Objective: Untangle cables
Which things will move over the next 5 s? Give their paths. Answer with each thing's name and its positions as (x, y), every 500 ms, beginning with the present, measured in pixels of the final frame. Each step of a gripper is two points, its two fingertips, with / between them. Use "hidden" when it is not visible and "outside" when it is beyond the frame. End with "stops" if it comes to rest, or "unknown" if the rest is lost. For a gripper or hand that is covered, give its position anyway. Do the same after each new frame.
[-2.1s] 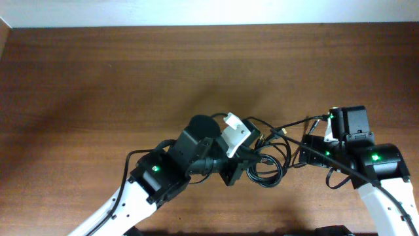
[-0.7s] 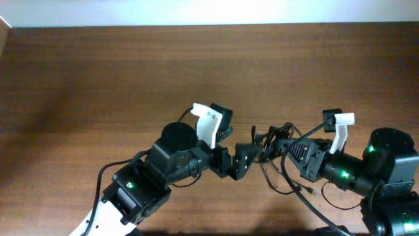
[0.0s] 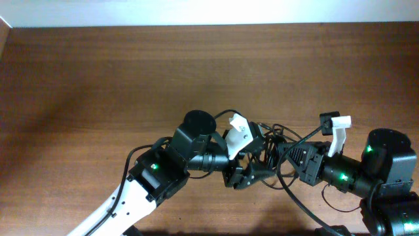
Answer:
thick black cable: (274, 152) (275, 152) (278, 149) (274, 144) (266, 140) (258, 136) (262, 140) (276, 152) (270, 152) (264, 147) (271, 148)
thin black cable: (274, 157) (275, 157) (275, 156) (271, 153) (267, 152) (262, 150) (265, 153) (275, 161) (270, 159) (264, 153) (270, 153)
thin black cable: (274, 149) (276, 149) (279, 146) (276, 141) (271, 136) (265, 131) (267, 134) (277, 147) (273, 147) (270, 141) (274, 143)
robot's left gripper: (265, 150)/(274, 173) (277, 166)/(278, 169) (272, 155)/(272, 155) (274, 156)/(274, 156) (271, 157)/(271, 157) (219, 153)/(219, 153) (249, 145)/(249, 145) (269, 156)/(269, 156) (264, 157)/(264, 157) (231, 149)/(231, 149) (264, 152)/(264, 152)
robot's right gripper: (280, 146)/(280, 146) (280, 145)/(281, 145) (271, 152)/(288, 145) (279, 148)/(279, 147) (288, 146)/(288, 146) (276, 142)/(276, 142) (273, 157)/(279, 153) (271, 152)/(277, 148) (273, 147)/(273, 147) (274, 149)/(274, 148) (279, 152)/(296, 148)

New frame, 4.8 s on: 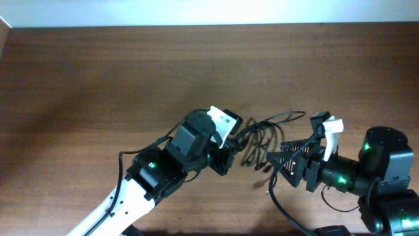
thick black cable: (261, 140) (283, 157) (248, 131) (210, 123) (256, 170) (244, 177) (242, 183) (240, 187) stops
thin black cable: (261, 146) (282, 163) (243, 152) (211, 126) (251, 172) (236, 180) (231, 180) stops
thin black cable: (268, 134) (280, 153) (245, 135) (209, 121) (252, 155) (247, 161) stops
robot's left gripper: (236, 146)/(236, 146) (265, 156)/(265, 156) (221, 142)/(221, 142) (190, 119)/(190, 119) (242, 161)/(242, 161) (243, 152)/(247, 162) (226, 139)/(242, 163) (209, 132)/(237, 159) (179, 137)/(214, 146) (149, 139)/(184, 135) (140, 132)/(174, 132)
robot's right gripper: (268, 155)/(280, 145) (305, 147)/(328, 150) (304, 144)/(325, 148) (295, 145)/(315, 147) (267, 153)/(279, 139) (272, 154)/(272, 154) (275, 162)/(275, 162) (274, 165)/(286, 158) (281, 162)/(297, 158) (283, 159)/(299, 156) (281, 156)/(303, 153)

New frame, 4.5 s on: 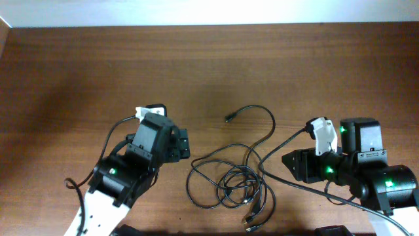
thick black cable: (240, 187) (240, 187) (240, 187) (240, 187) (240, 187) (240, 187) (240, 187) (240, 187) (240, 187) (247, 163) (259, 121)
robot's left gripper: (149, 139)/(184, 135) (140, 132)/(174, 132) stops
robot's right gripper: (283, 159)/(299, 156) (281, 156)/(303, 153) (279, 159)/(300, 158) (280, 162)/(300, 160) (278, 170)/(297, 162) (276, 168)/(294, 160) (272, 164)/(291, 160) (277, 142)/(299, 144) (249, 150)/(268, 144) (247, 162)/(262, 157) (261, 145)/(261, 145)

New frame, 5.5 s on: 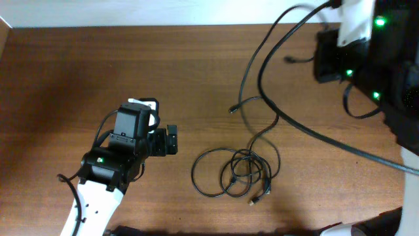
thick black cable: (272, 77) (302, 99) (332, 120) (330, 109) (326, 95) (310, 88) (324, 96) (343, 84) (336, 71) (326, 74) (370, 68)
thin black cable: (230, 172) (232, 170) (234, 168) (236, 167) (237, 166) stops
robot's right gripper: (325, 32)/(325, 32) outside outside outside outside (366, 64)/(366, 64) outside outside (382, 53)/(382, 53) (380, 68)/(380, 67) outside

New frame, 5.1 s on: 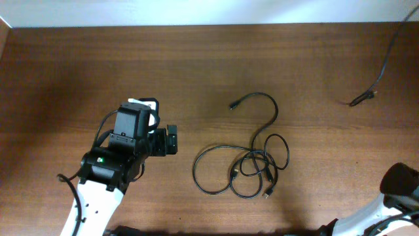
thick black cable: (386, 66) (394, 86) (402, 107) (410, 128) hidden hidden hidden hidden (410, 128) stops
thin black cable: (239, 165) (239, 165) (239, 165) (239, 165) (251, 147) (262, 129) (275, 108) (286, 130) (288, 138) stops
thin black cable: (254, 147) (254, 147) (254, 147) (254, 147) (257, 135) (261, 124) (263, 115) (268, 121) stops
robot's left gripper: (140, 133)/(174, 132) (140, 133)/(174, 132) (140, 133)/(174, 132) (140, 133)/(174, 132) (140, 133)/(174, 132) (140, 133)/(174, 132) (140, 133)/(174, 132) (140, 133)/(174, 132) (191, 136)/(215, 151) (259, 160)/(280, 142) (266, 156)/(277, 134)
robot's right gripper: outside outside outside (372, 64)/(396, 83) (277, 140)/(303, 139) (271, 144)/(271, 144) (316, 62)/(316, 62) (333, 78)/(333, 78) (349, 92)/(349, 92) (358, 94)/(358, 94) (358, 96)/(358, 96)

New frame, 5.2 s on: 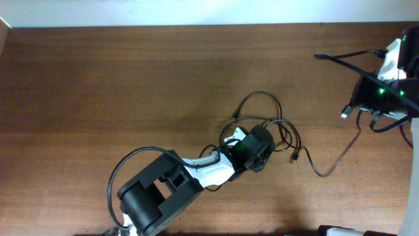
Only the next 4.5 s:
thin black cable: (291, 138) (282, 134) (295, 122) (343, 73) (325, 83) (321, 85) stops
thin black cable: (270, 123) (202, 88) (167, 109) (174, 128) (174, 128) (212, 121) (228, 134) (304, 96) (363, 79) (376, 82)
robot's left gripper: (272, 149)/(273, 146) (196, 99)/(196, 99) (158, 119)/(158, 119) (164, 137)/(164, 137) (164, 136)/(164, 136) (195, 127)/(195, 127) (214, 127)/(214, 127) (182, 111)/(213, 127) (168, 116)/(202, 125) (167, 122)/(200, 130)
robot's right gripper: (357, 97)/(357, 97) (357, 99)/(357, 99) (357, 94)/(357, 94) outside (351, 48)/(369, 54) (299, 72)/(321, 62) (237, 143)/(236, 122) (275, 80)/(275, 80) outside (412, 56)/outside

